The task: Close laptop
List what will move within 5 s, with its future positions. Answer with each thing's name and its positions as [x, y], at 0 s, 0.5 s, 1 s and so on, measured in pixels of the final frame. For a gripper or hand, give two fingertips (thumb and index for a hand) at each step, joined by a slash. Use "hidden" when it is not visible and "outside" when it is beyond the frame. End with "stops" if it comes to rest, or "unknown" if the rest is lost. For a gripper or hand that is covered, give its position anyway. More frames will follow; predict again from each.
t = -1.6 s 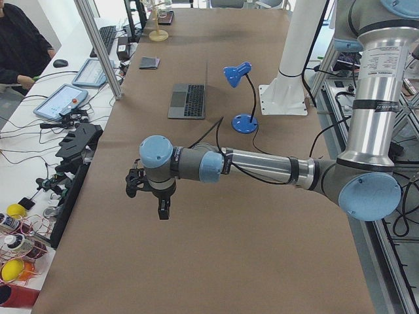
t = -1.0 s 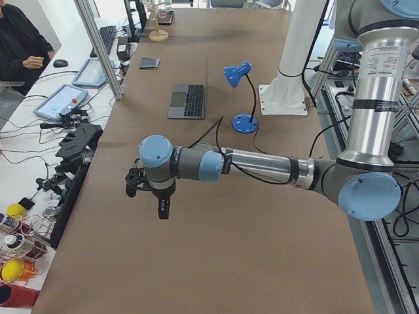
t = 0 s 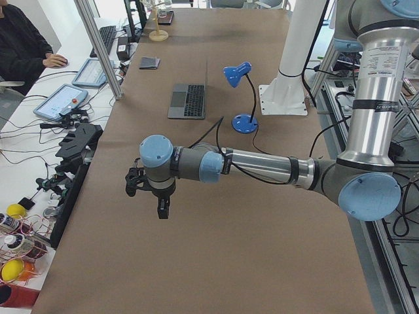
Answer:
left gripper: [163, 218]/[163, 216] [163, 218]/[163, 216] [162, 218]/[162, 215] [156, 202]/[156, 199] [149, 185]/[149, 183] [160, 155]/[160, 153] [173, 123]/[173, 121] [185, 98]/[185, 96] [190, 95]/[190, 93] [196, 92]/[196, 90] [200, 90]/[200, 88]
right gripper: outside outside outside outside [181, 10]/[181, 9] [185, 20]/[185, 18] [190, 30]/[190, 29] [196, 40]/[196, 38] [204, 44]/[204, 42] [212, 48]/[212, 47] [217, 52]/[217, 51]
hand on the left: [62, 58]/[67, 61] [62, 59]/[67, 62] [62, 59]/[67, 63] [62, 59]/[68, 63] [62, 59]/[69, 63] [62, 59]/[68, 63] [62, 59]/[68, 62] [65, 57]/[71, 60] [79, 48]/[85, 49] [93, 40]/[100, 39] [99, 37]/[105, 35]

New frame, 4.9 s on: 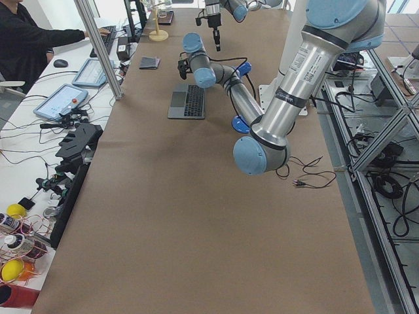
left gripper: [200, 90]/[200, 88] [201, 92]/[201, 90] [201, 95]/[201, 93] [198, 96]/[198, 94] [191, 93]/[191, 91] [184, 95]/[184, 93] [178, 99]/[178, 97] [173, 104]/[173, 102] [173, 111]/[173, 109] [175, 109]/[175, 107] [170, 111]/[170, 109]
right gripper: [218, 51]/[218, 50] [215, 55]/[215, 54] [211, 60]/[211, 58] [207, 62]/[207, 60] [200, 61]/[200, 59] [193, 63]/[193, 61] [186, 67]/[186, 65] [178, 71]/[178, 69] [178, 79]/[178, 77] [175, 77]/[175, 75] [175, 59]/[175, 57]
hand on the left: [103, 34]/[110, 31] [87, 43]/[93, 43] [70, 53]/[75, 55] [59, 59]/[65, 63] [61, 59]/[67, 63] outside outside outside outside outside outside

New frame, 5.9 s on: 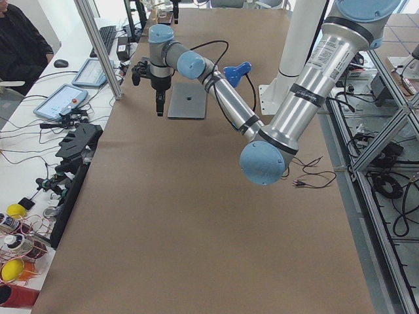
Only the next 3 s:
left gripper: [160, 116]/[160, 114] [165, 157]/[165, 155] [169, 198]/[169, 196] [171, 215]/[171, 213] [173, 231]/[173, 228] [174, 237]/[174, 234] [174, 237]/[174, 235]
right gripper: [176, 24]/[176, 23] [187, 18]/[187, 17] [198, 13]/[198, 11] [200, 12]/[200, 10] stops

